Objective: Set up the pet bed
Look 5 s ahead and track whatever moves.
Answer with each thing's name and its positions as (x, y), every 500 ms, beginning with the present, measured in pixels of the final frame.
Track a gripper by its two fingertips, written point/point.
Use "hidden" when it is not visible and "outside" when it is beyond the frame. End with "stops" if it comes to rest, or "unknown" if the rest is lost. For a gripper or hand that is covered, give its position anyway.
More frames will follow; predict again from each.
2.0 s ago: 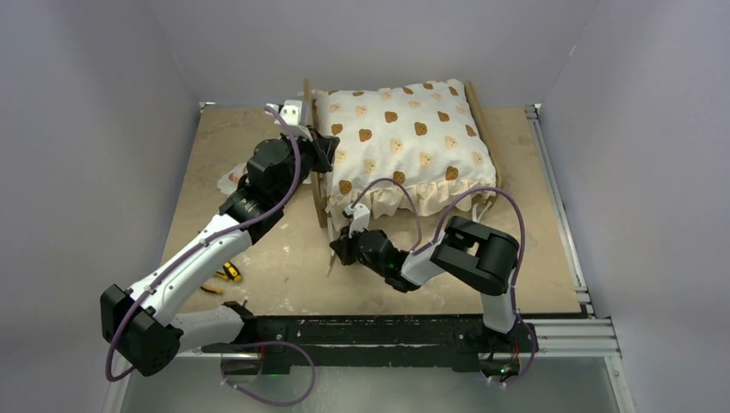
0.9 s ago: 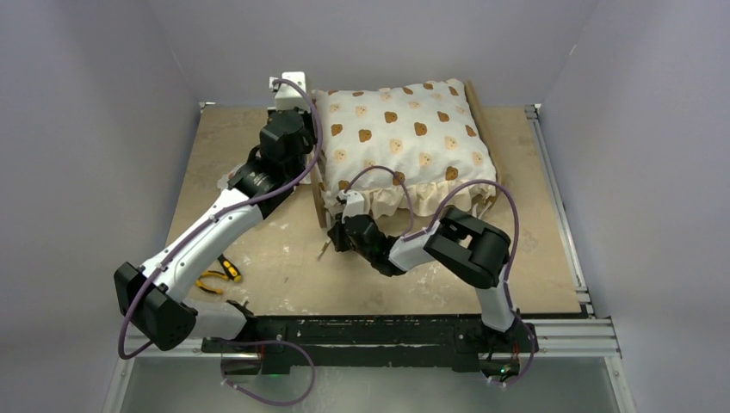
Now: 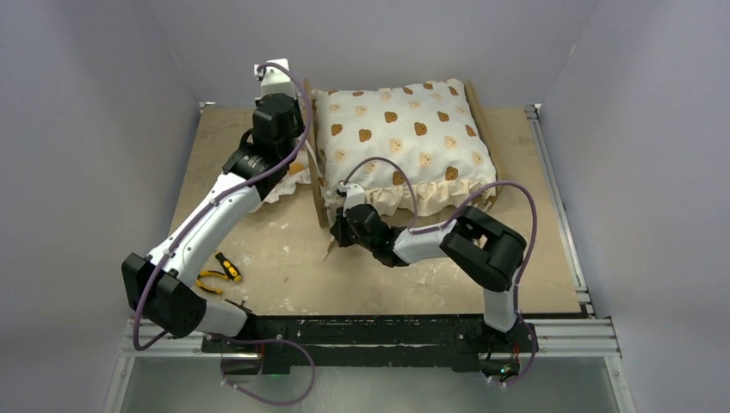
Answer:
robot's left gripper: (288, 105)/(290, 105) (288, 103)/(290, 103) (292, 103)/(294, 103) (306, 140)/(308, 140) (317, 232)/(319, 232) (299, 254)/(317, 249) (307, 244)/(325, 239) (314, 235)/(331, 230) (315, 220)/(332, 215) (308, 204)/(323, 195) (309, 201)/(324, 191)
robot's right gripper: (331, 229)/(331, 229) (329, 229)/(329, 229) (329, 231)/(329, 231) (327, 227)/(346, 219) (347, 222)/(370, 214) (342, 227)/(356, 222) (341, 216)/(348, 214) (346, 211)/(346, 211) (337, 203)/(337, 203) stops

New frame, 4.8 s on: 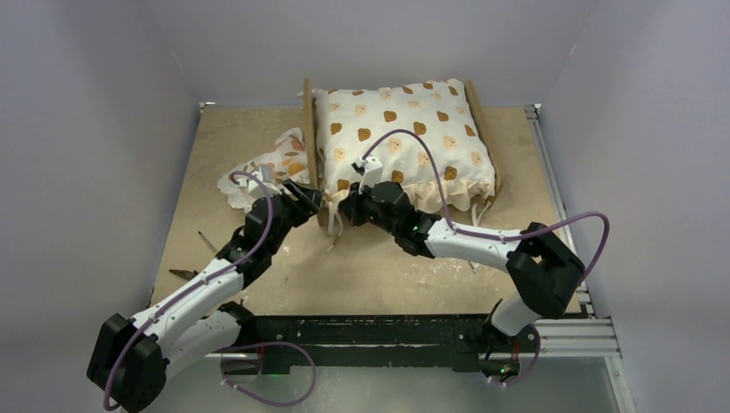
bear-print ruffled cushion: (405, 148) (405, 148) (405, 148) (405, 148) (405, 148) (405, 148) (405, 148) (402, 148) (385, 148) (371, 149) (349, 146)
wooden pet bed frame: (401, 149) (401, 149) (401, 149) (401, 149) (401, 149) (401, 149) (401, 149) (401, 149) (386, 146) (371, 144) (345, 141)
small floral pillow: (267, 172) (267, 172) (267, 172) (267, 172) (267, 172) (267, 172) (267, 172) (267, 172) (262, 172) (252, 172) (229, 169)
robot's left gripper: (307, 199)/(321, 190) (313, 204)/(324, 197) (313, 222)/(320, 218) (309, 226)/(318, 220) (311, 226)/(324, 220) (321, 221)/(330, 219) (325, 216)/(325, 216) (309, 211)/(310, 210) (283, 202)/(284, 201) (261, 192)/(262, 191) (232, 191)/(248, 176)
robot's right gripper: (339, 204)/(339, 204) (338, 206)/(338, 206) (332, 201)/(332, 201) (325, 227)/(328, 225) (357, 198)/(378, 189) (409, 187)/(435, 187) (418, 195)/(444, 197) (432, 207)/(432, 207) (417, 197)/(427, 198) (457, 158)/(481, 165) (432, 171)/(452, 175)

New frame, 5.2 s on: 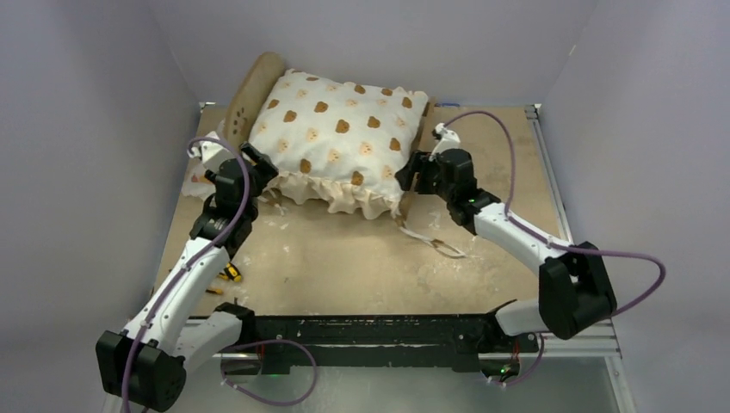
bear-print ruffled cushion: (336, 143) (322, 145) (310, 146) stops
wooden pet bed frame: (330, 138) (316, 141) (306, 144) stops
robot's left gripper: (245, 172)/(266, 157) (307, 203)/(330, 199) (325, 243)/(345, 241) (339, 245)/(358, 243) (353, 250)/(368, 247) (366, 247)/(371, 246) (367, 246)/(368, 246) (368, 245)/(369, 245) (359, 223)/(361, 223) (347, 233)/(349, 233) (344, 232)/(346, 232)
robot's right gripper: (395, 175)/(414, 175) (384, 197)/(404, 192) (392, 230)/(410, 227) (381, 254)/(393, 251) (380, 254)/(392, 250) (386, 258)/(398, 254) (386, 257)/(398, 254) (377, 253)/(388, 248) (374, 257)/(385, 252) (365, 269)/(376, 262) (365, 250)/(376, 245)

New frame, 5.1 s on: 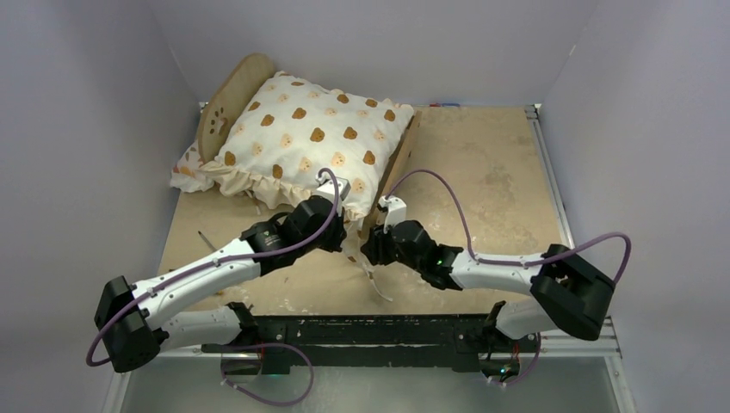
robot's left gripper: (344, 233)/(346, 234) (342, 232)/(343, 233) (331, 228)/(332, 228) (326, 210)/(327, 211) (328, 190)/(329, 190) (327, 186)/(328, 186) (332, 190)/(334, 190) (339, 203)/(340, 203) stops
robot's right gripper: (361, 248)/(372, 243) (354, 250)/(363, 247) (373, 242)/(373, 242) (364, 180)/(364, 180) (377, 154)/(377, 154) (370, 156)/(370, 156) (372, 170)/(372, 170) (370, 183)/(378, 181) (372, 194)/(386, 189) (370, 194)/(376, 192) (360, 191)/(370, 186)

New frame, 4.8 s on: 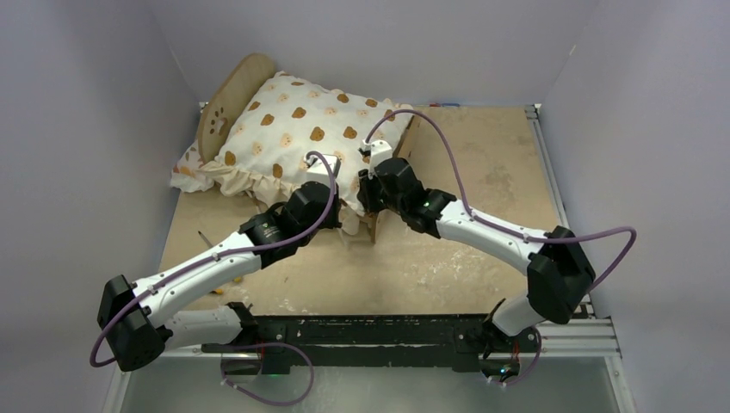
robot's left gripper: (338, 203)/(340, 203) (340, 199)/(342, 200) (343, 201)/(345, 201) (345, 201)/(346, 201) (345, 200)/(346, 201) (344, 206)/(346, 206) (348, 212)/(353, 213) (336, 221)/(354, 225) (340, 244)/(356, 250) (356, 249)/(370, 257) (364, 238)/(379, 246)
robot's right gripper: (358, 195)/(364, 193) (368, 193)/(383, 184) (370, 204)/(372, 202) (367, 197)/(377, 190) (360, 215)/(369, 208) (365, 199)/(372, 195) (362, 194)/(371, 190) (364, 187)/(387, 177) (370, 215)/(396, 205) (383, 207)/(410, 203) (394, 200)/(420, 198)

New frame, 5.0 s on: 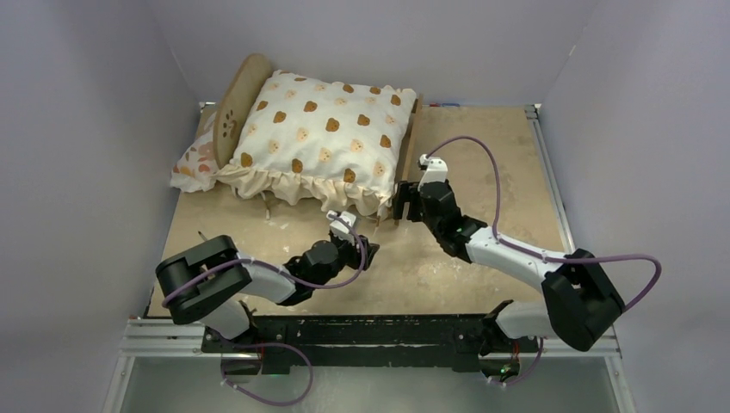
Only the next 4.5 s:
robot's left gripper: (363, 236)/(379, 244) (360, 229)/(382, 244) (369, 215)/(391, 231) (377, 208)/(393, 219) (386, 222)/(387, 223) (388, 243)/(388, 243) (389, 252)/(390, 253) (393, 255)/(393, 255) (393, 256)/(394, 256) (388, 251)/(392, 253)
robot's right gripper: (394, 200)/(420, 198) (392, 199)/(419, 197) (391, 201)/(417, 198) (391, 201)/(416, 198) (391, 201)/(417, 199) (392, 201)/(417, 198) (393, 198)/(419, 196) (392, 221)/(407, 220) (388, 229)/(388, 229) (395, 245)/(395, 245)

